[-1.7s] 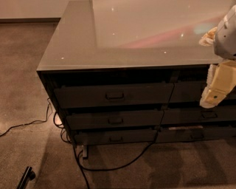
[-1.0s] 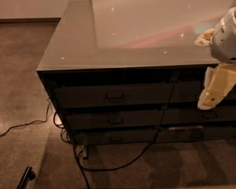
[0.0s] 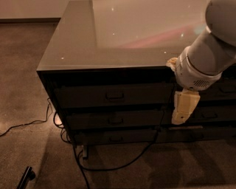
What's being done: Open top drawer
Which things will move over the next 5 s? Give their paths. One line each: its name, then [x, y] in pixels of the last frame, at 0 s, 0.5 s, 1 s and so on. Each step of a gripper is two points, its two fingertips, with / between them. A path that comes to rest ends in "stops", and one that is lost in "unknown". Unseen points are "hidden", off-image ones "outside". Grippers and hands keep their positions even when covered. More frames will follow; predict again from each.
robot gripper: [168, 64]/[177, 123] [156, 67]/[166, 121] [145, 70]/[155, 120] [137, 73]/[147, 119] [135, 76]/[144, 121] [134, 79]/[142, 123] [133, 85]/[140, 126] [132, 90]/[138, 128] [129, 87]/[136, 124] [128, 83]/[134, 118] [128, 85]/[133, 119]

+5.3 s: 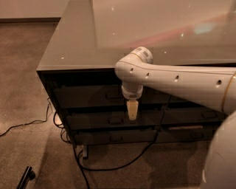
dark gray drawer: [114, 95] [114, 95] [114, 95] [114, 96] [114, 97] [114, 98] [114, 101] stops
robot gripper: [127, 86]/[132, 120] [126, 84]/[131, 117] [125, 85]/[131, 115] [126, 90]/[131, 112] [127, 92]/[130, 105] [127, 94]/[129, 99] [128, 95]/[129, 99] [128, 95]/[129, 99] [128, 95]/[129, 99] [127, 93]/[130, 104] [126, 88]/[133, 118]

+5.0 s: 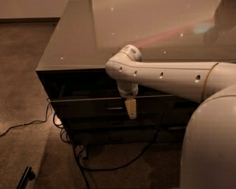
dark gray drawer: [114, 102] [114, 102] [114, 105] [114, 108] [114, 112] [114, 113] [114, 114] [114, 111] [114, 110] [114, 110] [114, 112]
robot gripper: [126, 88]/[133, 118] [126, 91]/[134, 122] [128, 98]/[135, 123] [130, 106]/[136, 123] [133, 114]/[138, 123] [133, 114]/[138, 126] [133, 114]/[139, 128] [131, 108]/[141, 136] [131, 105]/[141, 139] [132, 110]/[142, 140] [135, 120]/[142, 140]

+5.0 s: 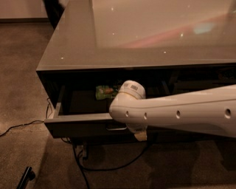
dark gray drawer: [114, 112] [114, 116] [114, 119] [114, 119] [114, 118] [114, 118] [114, 118] [114, 118] [114, 120] [115, 124] [115, 126]
green snack bag: [114, 89] [114, 93] [114, 97] [114, 97] [114, 96] [114, 96] [114, 96] [114, 96] [115, 99] [115, 103] [115, 106]
robot gripper: [135, 120]/[142, 140] [136, 124]/[142, 139] [136, 127]/[142, 139] [136, 127]/[142, 139] [137, 127]/[142, 139] [136, 125]/[144, 144] [135, 118]/[147, 155] [137, 127]/[149, 159] [138, 137]/[147, 154] [139, 142]/[145, 150] [139, 142]/[147, 153]

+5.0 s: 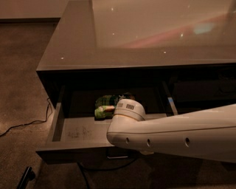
robot gripper: [139, 142]/[147, 153] [139, 142]/[147, 153] [139, 140]/[149, 155] [137, 131]/[153, 167] [143, 123]/[155, 168] [150, 119]/[157, 167] [155, 120]/[159, 170] [153, 119]/[156, 165] [152, 119]/[154, 157] [148, 127]/[150, 153] [145, 135]/[147, 152]

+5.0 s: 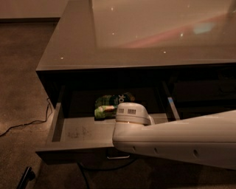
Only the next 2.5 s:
dark gray drawer: [115, 127] [115, 129] [115, 131] stops
green snack bag: [115, 106] [115, 109] [115, 111] stops
robot gripper: [145, 135]/[147, 152] [144, 141]/[147, 152] [143, 145]/[145, 152] stops

